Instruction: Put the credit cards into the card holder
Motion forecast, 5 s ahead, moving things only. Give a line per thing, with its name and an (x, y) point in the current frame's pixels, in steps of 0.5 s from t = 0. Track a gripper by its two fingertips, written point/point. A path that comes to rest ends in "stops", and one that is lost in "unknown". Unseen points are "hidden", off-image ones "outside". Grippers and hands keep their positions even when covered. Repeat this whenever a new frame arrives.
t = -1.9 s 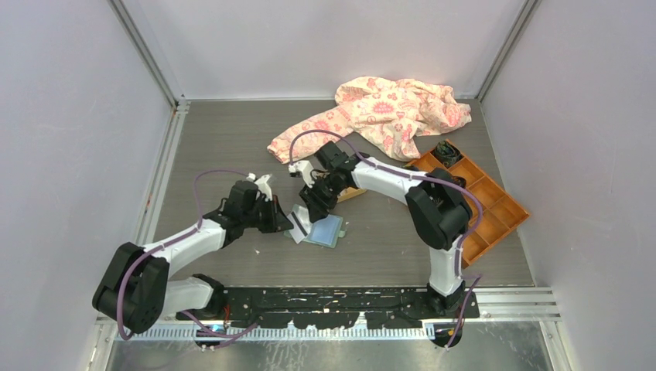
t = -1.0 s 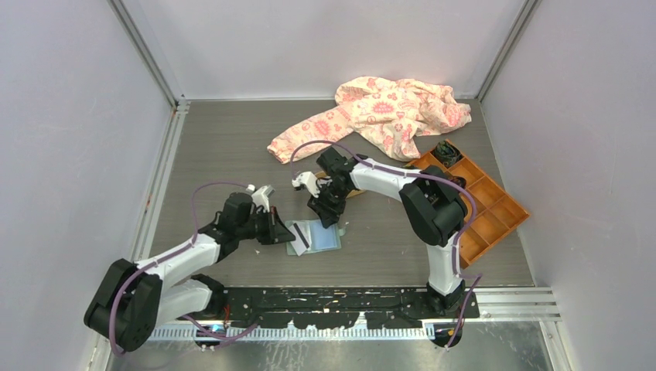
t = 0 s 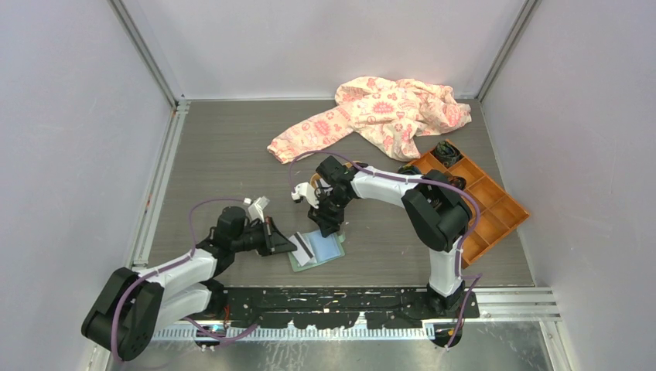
white striped credit card: (301, 248) (303, 249) (305, 250) (306, 251) (309, 251) (312, 251) (317, 249) (318, 248) (320, 249) hidden hidden
robot's left gripper: (296, 247)/(296, 247) (298, 245)/(299, 245) (299, 246)/(299, 246) (301, 251)/(302, 251) (303, 251)/(303, 251) (306, 250)/(307, 250) (310, 248)/(311, 248) stops
robot's right gripper: (323, 236)/(324, 228) (323, 236)/(324, 228) (323, 236)/(324, 228) (321, 237)/(322, 228) (321, 236)/(322, 228) (321, 237)/(322, 228) (321, 237)/(322, 228) (320, 233)/(321, 219) (316, 251)/(316, 249) (304, 260)/(304, 258) (307, 253)/(306, 251)

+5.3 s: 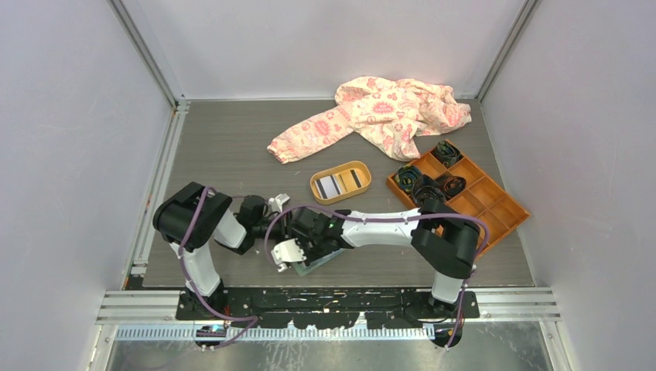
green card holder: (316, 251) (316, 246) (317, 241) (317, 240) (317, 240) (317, 240) (317, 240) (319, 239) (320, 237) stops
robot's left gripper: (312, 246)/(314, 243) (311, 240)/(314, 237) (302, 233)/(307, 230) (286, 225)/(294, 224) (276, 241)/(287, 237) (285, 258)/(297, 251) (295, 252)/(305, 246) (299, 242)/(300, 242) (300, 238)/(300, 238) stops
robot's right gripper: (314, 249)/(313, 248) (319, 241)/(319, 240) (326, 231)/(326, 224) (321, 227)/(324, 220) (324, 227)/(328, 220) (328, 228)/(331, 224) (327, 231)/(330, 228) (331, 222)/(336, 218) (331, 226)/(335, 224) (331, 228)/(336, 225) (326, 224)/(329, 223)

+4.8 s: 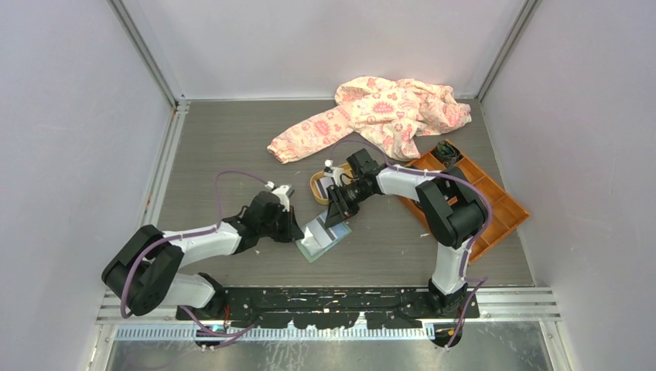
robot's left gripper: (302, 235)/(303, 235) (304, 232)/(305, 232) (306, 231)/(306, 231) (306, 229)/(307, 229) (307, 229)/(308, 229) (307, 229)/(309, 229) (306, 228)/(308, 228) (298, 225)/(302, 225) (282, 217)/(299, 219) (278, 188)/(298, 196) (271, 170)/(298, 184)
robot's right gripper: (326, 226)/(330, 225) (324, 222)/(328, 221) (327, 224)/(329, 223) (334, 218)/(334, 218) (331, 220)/(333, 219) (324, 226)/(329, 223) (317, 235)/(323, 231) (321, 234)/(325, 232) (324, 234)/(327, 232) (327, 215)/(330, 210) (333, 148)/(350, 129)

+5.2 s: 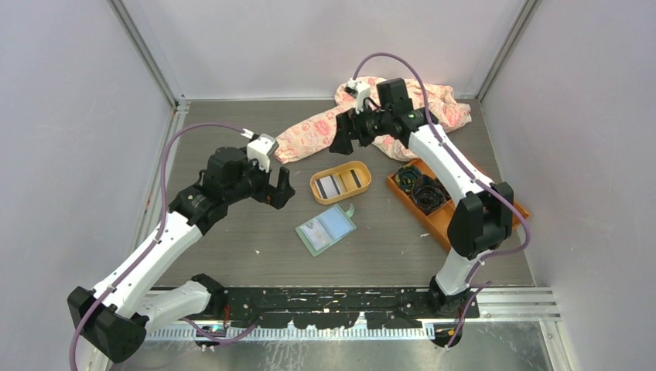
white striped credit card: (331, 185) (331, 185) (331, 185) (330, 186) (328, 188) (324, 190) (322, 193) stops
robot's right gripper: (330, 150)/(348, 137) (322, 159)/(338, 155) (328, 174)/(337, 173) (326, 183)/(335, 183) (322, 184)/(329, 184) (319, 183)/(324, 184) (316, 186)/(321, 186) (313, 186)/(319, 188) (310, 186)/(317, 188) (310, 189)/(316, 190) (309, 199)/(316, 199)

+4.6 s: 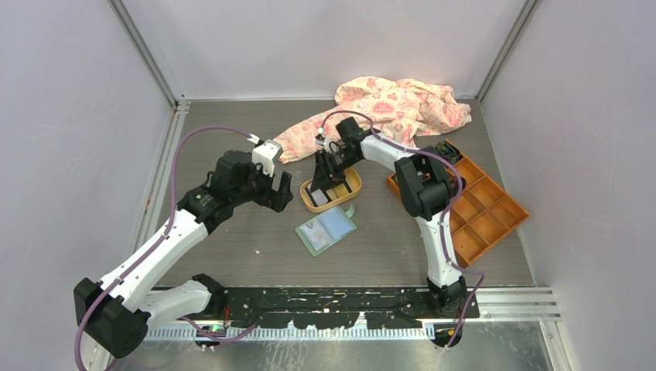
white striped credit card: (320, 195) (321, 195) (320, 194) (320, 194) (317, 191) (322, 184) (324, 184) (328, 180) (332, 176) (336, 171) (331, 185)
robot's left gripper: (268, 182)/(293, 196) (268, 182)/(293, 196) (268, 182)/(293, 196) (269, 182)/(293, 196) (269, 182)/(293, 196) (269, 182)/(293, 196) (269, 182)/(293, 196) (269, 182)/(293, 196) (269, 182)/(293, 196) (277, 184)/(300, 196) (326, 216)/(338, 226)
robot's right gripper: (310, 192)/(317, 193) (309, 199)/(316, 199) (314, 195)/(319, 195) (315, 194)/(319, 195) (314, 201)/(315, 201) (319, 189)/(320, 189) (317, 189)/(320, 189) (321, 186)/(324, 187) (330, 185)/(331, 185) (336, 172)/(337, 172) (338, 190)/(338, 190)

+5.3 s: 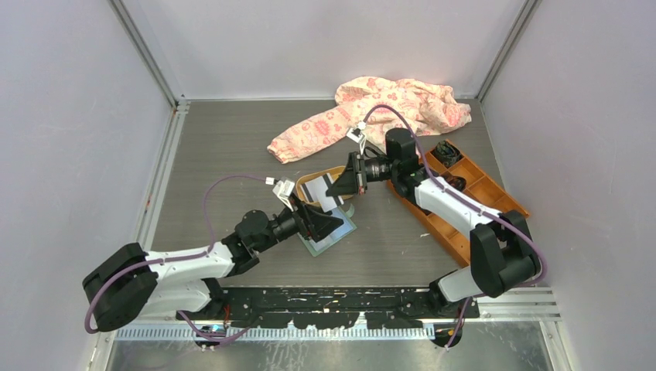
white striped credit card: (327, 195) (327, 196) (326, 204) (325, 222) (328, 225) (329, 225) (332, 225) stops
robot's left gripper: (332, 212)/(342, 219) (328, 208)/(333, 211) (328, 216)/(328, 216) (324, 237)/(324, 238) (326, 239)/(326, 239) (327, 236)/(328, 237) (309, 227)/(320, 235) (288, 247)/(305, 246) (301, 238)/(316, 235) (296, 232)/(306, 229) (306, 226)/(307, 226)
robot's right gripper: (327, 192)/(327, 192) (325, 195)/(325, 195) (327, 202)/(327, 199) (335, 215)/(333, 209) (335, 220)/(333, 215) (334, 220)/(333, 220) (335, 217)/(335, 217) stops

